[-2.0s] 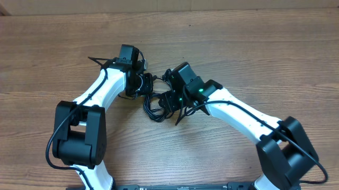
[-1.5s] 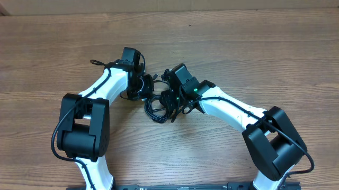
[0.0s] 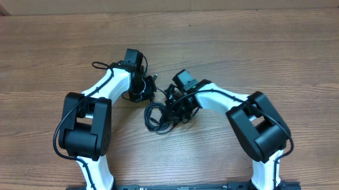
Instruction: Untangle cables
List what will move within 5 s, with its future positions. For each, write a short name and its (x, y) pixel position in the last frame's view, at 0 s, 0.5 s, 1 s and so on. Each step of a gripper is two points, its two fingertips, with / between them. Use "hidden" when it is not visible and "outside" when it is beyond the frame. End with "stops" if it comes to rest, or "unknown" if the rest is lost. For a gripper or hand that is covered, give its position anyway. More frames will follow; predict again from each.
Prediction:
thick black cable: (157, 114) (161, 110) (162, 108) (163, 106) (164, 106) (167, 106) (162, 96) (161, 93) stops
thin black cable: (158, 115) (162, 110) (163, 107) (163, 106) (164, 106) (168, 105) (164, 96) (164, 92) stops
thin black cable with silver plugs: (159, 112) (163, 107) (164, 104) (164, 103) (166, 102) (169, 102) (167, 93) (167, 90) stops
robot's left gripper: (153, 96)/(153, 96) (151, 95)/(151, 95) (148, 97)/(149, 96) (135, 98)/(149, 90) (141, 112)/(154, 106) (155, 110)/(156, 110) (148, 96)/(151, 97) (134, 87)/(159, 84) (146, 108)/(156, 94) (152, 103)/(153, 102) (143, 98)/(143, 98)
robot's right gripper: (162, 122)/(162, 122) (165, 113)/(165, 113) (183, 117)/(193, 121) (182, 115)/(199, 122) (199, 110)/(216, 118) (202, 108)/(219, 117) (198, 109)/(215, 116) (196, 107)/(215, 115) (195, 106)/(215, 114) (195, 106)/(215, 114) (188, 102)/(207, 110)

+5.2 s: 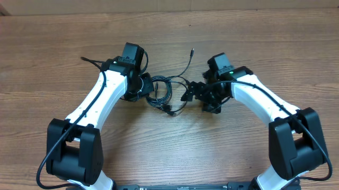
thick black cable: (162, 93) (166, 90) (157, 84) (152, 88) (163, 89) (166, 83) (167, 80) (171, 77) (178, 73) (180, 71) (186, 69)
thin black cable: (166, 92) (170, 90) (162, 84) (155, 90) (165, 91) (168, 84) (170, 82) (174, 79) (180, 77) (183, 73) (187, 71)
thin black cable with silver plugs: (168, 90) (173, 87) (165, 83) (158, 90) (166, 92) (170, 87) (172, 86) (176, 84) (180, 82) (184, 74) (188, 71)
robot's left gripper: (147, 93)/(148, 93) (151, 83)/(151, 83) (144, 80)/(144, 80) (142, 82)/(142, 82) (152, 80)/(152, 80) (154, 74)/(154, 75) (153, 71)/(153, 71) (156, 63)/(156, 63) (164, 65)/(164, 65) (170, 68)/(170, 68) (183, 68)/(183, 68)
robot's right gripper: (182, 100)/(201, 109) (205, 109)/(225, 119) (213, 99)/(235, 105) (186, 91)/(203, 80) (176, 99)/(188, 86) (176, 99)/(187, 90) (182, 95)/(182, 95) (177, 97)/(177, 97) (172, 86)/(172, 86) (180, 71)/(180, 71) (190, 68)/(190, 68)

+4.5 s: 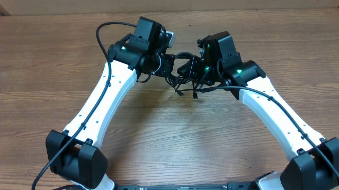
thick black cable: (181, 71) (186, 69) (192, 67) (193, 66) (194, 68) (194, 68) (193, 68) (192, 70) (193, 61) (165, 55) (162, 56)
thin black cable: (183, 72) (188, 70) (193, 69) (194, 67) (194, 68) (194, 68) (193, 68) (192, 70) (194, 62) (169, 56) (166, 59)
thin black cable with silver plugs: (184, 73) (189, 71) (194, 69) (195, 67) (194, 68) (194, 68) (193, 68) (192, 70) (196, 62) (181, 59) (177, 66)
robot's left gripper: (171, 68)/(171, 68) (184, 67)/(184, 67) (193, 66)/(193, 66) (194, 67)/(194, 68) (184, 64)/(184, 64) (182, 63)/(182, 63) (182, 62)/(182, 62) (182, 61)/(182, 61) (177, 46)/(177, 46) (115, 42)/(115, 42) (139, 44)/(139, 44)
robot's right gripper: (181, 71)/(181, 71) (191, 68)/(191, 68) (190, 60)/(196, 64) (214, 63)/(229, 76) (234, 63)/(256, 78) (220, 67)/(243, 68) (199, 78)/(218, 71) (194, 83)/(203, 74) (209, 85)/(209, 85) (240, 79)/(240, 79) (234, 73)/(247, 78)

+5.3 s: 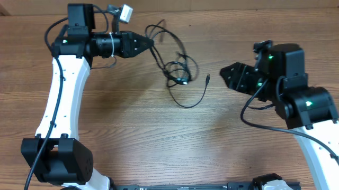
thick black cable: (171, 58) (183, 62) (181, 64) (180, 66) (179, 67) (180, 72) (193, 98) (194, 99) (194, 99) (195, 96) (198, 87)
thin black cable: (173, 62) (184, 68) (183, 69) (183, 69) (184, 70) (186, 73) (196, 98) (187, 98) (185, 98) (185, 98) (182, 97)
thin black cable with silver plugs: (180, 71) (185, 73) (185, 74) (183, 70) (180, 66) (184, 69) (193, 93) (194, 92) (194, 92) (193, 92) (191, 89)
robot's left gripper: (154, 42)/(154, 42) (168, 45)/(168, 45) (167, 44)/(167, 44) (169, 45)/(169, 45) (125, 38)/(125, 38) (123, 48)/(123, 48) (149, 59)/(152, 59) (162, 71)/(175, 70) (168, 87)/(179, 84) (178, 97)/(179, 97) (187, 85)/(187, 85)
robot's right gripper: (221, 73)/(234, 77) (195, 83)/(212, 86) (199, 80)/(216, 84) (214, 70)/(234, 77) (251, 80)/(266, 90) (263, 90)/(279, 101) (238, 77)/(260, 86) (246, 66)/(269, 79) (251, 77)/(275, 91) (250, 85)/(274, 100) (245, 89)/(268, 104)

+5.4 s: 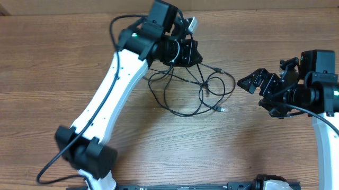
thick black cable: (200, 79) (205, 72) (208, 68) (192, 61) (176, 50) (176, 50) (185, 47) (186, 45) (119, 22) (84, 28) (75, 44)
robot's left gripper: (202, 58)/(202, 58) (213, 48)/(213, 48) (222, 48)/(222, 48) (178, 24)/(178, 24) (168, 21)/(168, 21) (179, 26)/(179, 26) (193, 35)/(193, 35) (189, 30)/(188, 30) outside outside (59, 5)/(60, 5)
robot's right gripper: (239, 84)/(258, 102) (232, 85)/(239, 109) (208, 84)/(211, 99) (211, 82)/(211, 82) (183, 69)/(186, 69) (172, 66)/(180, 63) (178, 55)/(187, 54) (187, 62)/(187, 62) (192, 70)/(200, 71) (185, 90)/(204, 97) (187, 93)/(206, 100)

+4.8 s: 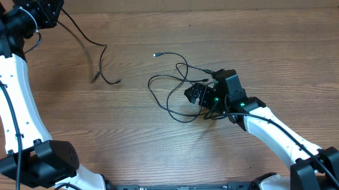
thick black cable: (83, 46) (63, 42) (47, 51) (31, 59) (28, 61) stops
thin black cable: (179, 97) (179, 97) (179, 97) (179, 97) (179, 97) (179, 97) (179, 97) (179, 97) (179, 97) (177, 96) (173, 89)
robot's left gripper: (62, 1)/(62, 1) outside outside (37, 48)/(51, 38) (38, 30)/(58, 17) (75, 44)/(98, 30) (123, 78)/(146, 71) (138, 89)/(158, 86) (154, 92)/(154, 92) (154, 81)/(154, 81) (153, 67)/(154, 67)

